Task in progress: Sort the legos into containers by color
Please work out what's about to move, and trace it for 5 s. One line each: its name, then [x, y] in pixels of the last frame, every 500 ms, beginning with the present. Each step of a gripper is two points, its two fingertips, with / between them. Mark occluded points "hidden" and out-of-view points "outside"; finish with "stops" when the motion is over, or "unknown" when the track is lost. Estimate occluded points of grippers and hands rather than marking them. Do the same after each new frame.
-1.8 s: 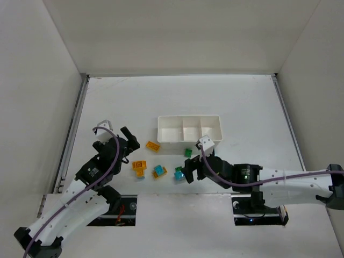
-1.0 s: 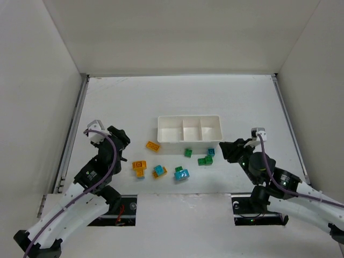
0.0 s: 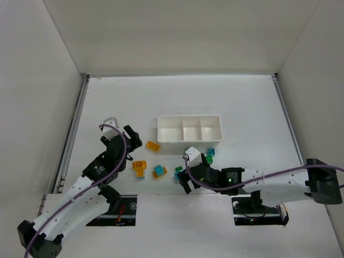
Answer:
long blue brick: [182, 175] hidden hidden hidden hidden hidden [192, 162] [191, 162] [197, 156] [197, 140] [197, 130]
long green brick: [180, 171] hidden hidden hidden hidden hidden [186, 159] [186, 158] [178, 160] [172, 156] [167, 152]
robot's left gripper: [122, 139]/[136, 133] [128, 139]/[142, 134] [130, 140]/[144, 135] [133, 140]/[145, 137] [160, 143]/[171, 142] [178, 152]/[187, 151] [181, 152]/[188, 152] [186, 153]/[188, 152] [178, 150]/[180, 149] [169, 146]/[172, 145] [161, 140]/[163, 140]
robot's right gripper: [180, 182]/[194, 169] [174, 180]/[188, 169] [174, 176]/[188, 166] [178, 175]/[189, 168] [183, 166]/[193, 158] [184, 167]/[194, 159] [185, 166]/[194, 158] [184, 166]/[194, 158] [188, 160]/[197, 152] [196, 134]/[208, 131] [184, 131]/[197, 128]

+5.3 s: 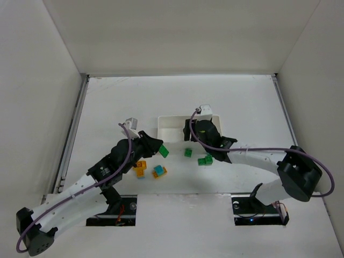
long green brick: [163, 151] [164, 152] [175, 141] [196, 130] [210, 132] stops
robot's left gripper: [159, 141]/[162, 140] [161, 142]/[164, 141] [172, 131]/[175, 130] [198, 119]/[202, 119] [203, 118]/[214, 119] [188, 123]/[193, 123] [176, 149]/[180, 150] [149, 147]/[155, 147] [139, 143]/[147, 140] [144, 144]/[154, 140] [147, 144]/[153, 140]
robot's right gripper: [185, 129]/[197, 127] [186, 125]/[202, 123] [217, 127]/[221, 127] [227, 126]/[238, 131] [228, 124]/[241, 130] [227, 134]/[229, 134] [208, 152]/[218, 153] [170, 165]/[183, 159] [168, 160]/[179, 153] [181, 160]/[193, 154] [191, 157]/[204, 153]

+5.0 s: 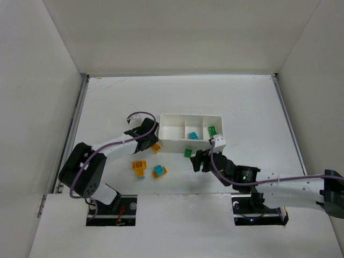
long orange brick: [154, 147] [153, 148] [149, 148] [150, 138] [157, 129] [164, 126] [170, 125] [177, 128] stops
small green brick: [188, 153] [188, 153] hidden hidden [184, 154] [191, 147] [203, 135] hidden hidden hidden hidden
robot's left gripper: [147, 144]/[153, 140] [147, 144]/[153, 141] [142, 144]/[147, 140] [142, 132]/[148, 128] [150, 121]/[156, 118] [157, 118]/[164, 116] [162, 117]/[169, 115] [164, 119]/[176, 117] [159, 133]/[171, 133] [146, 133]/[158, 132] [161, 145]/[174, 146]
robot's right gripper: [191, 157]/[204, 153] [185, 156]/[199, 153] [184, 153]/[195, 152] [184, 151]/[191, 151] [180, 154]/[186, 153] [184, 150]/[191, 149] [203, 133]/[210, 133] [209, 130]/[216, 130] [210, 128]/[216, 128] [207, 128]/[216, 128] [211, 129]/[218, 129]

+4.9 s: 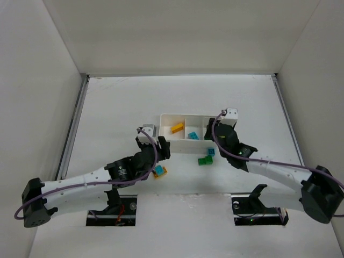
long green brick: [205, 161] [205, 161] [205, 161] [201, 158] [196, 153] [195, 151] [195, 152] [180, 148] [176, 146] [174, 145] hidden
small green brick: [209, 160] hidden hidden hidden [199, 151] [199, 150] [199, 150] [203, 142] [197, 130] [199, 136] hidden
robot's left gripper: [156, 141]/[169, 142] [174, 153]/[186, 156] [178, 154]/[190, 156] [177, 155]/[187, 156] [185, 156]/[193, 156] [189, 152]/[193, 152] [189, 153]/[192, 152] [176, 147]/[179, 147] [172, 146]/[175, 146] [172, 145]/[175, 144] [184, 135]/[187, 135]
robot's right gripper: [208, 125]/[220, 126] [206, 152]/[218, 153] [205, 159]/[214, 160] [203, 159]/[209, 160] [197, 153]/[203, 153] [196, 151]/[201, 152] [197, 151]/[202, 152] [204, 145]/[208, 145] [195, 127]/[201, 127] [196, 124]/[201, 124] [210, 124]/[215, 125]

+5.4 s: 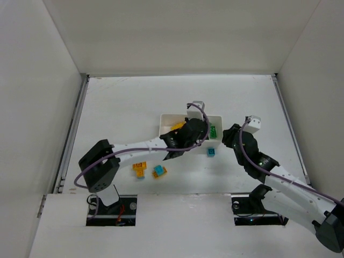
long blue brick: hidden hidden [193, 137] [193, 137] [193, 137] [194, 137] [196, 138] [198, 139] stops
robot's left gripper: [205, 125]/[208, 125] [208, 126]/[217, 128] [184, 118]/[197, 120] [141, 133]/[152, 131] [142, 138]/[152, 135] [141, 137]/[151, 135] [140, 136]/[150, 134] [139, 136]/[149, 134] [138, 137]/[148, 135] [149, 137]/[157, 136] [191, 130]/[198, 132]
robot's right gripper: [224, 130]/[229, 132] [228, 132]/[232, 134] [216, 137]/[220, 137] [195, 131]/[199, 130] [193, 130]/[202, 126] [194, 133]/[201, 127] [194, 131]/[201, 126] [197, 133]/[202, 129] [196, 121]/[198, 120] [198, 127]/[207, 124] [230, 124]/[238, 126]

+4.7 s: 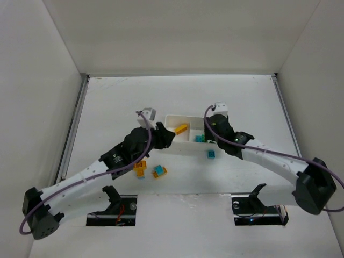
robot's left gripper: [167, 132]/[174, 133] [197, 132]/[203, 135] [197, 127]/[204, 131] [194, 131]/[200, 135] [197, 134]/[203, 138] [202, 133]/[207, 139] [203, 131]/[205, 133] [197, 121]/[199, 123] [195, 130]/[202, 136] [196, 130]/[201, 136] [198, 133]/[200, 135]
robot's right gripper: [208, 129]/[218, 128] [239, 124]/[249, 130] [241, 130]/[250, 137] [241, 129]/[250, 137] [238, 130]/[247, 137] [236, 129]/[245, 136] [235, 129]/[244, 136] [234, 129]/[243, 135] stops

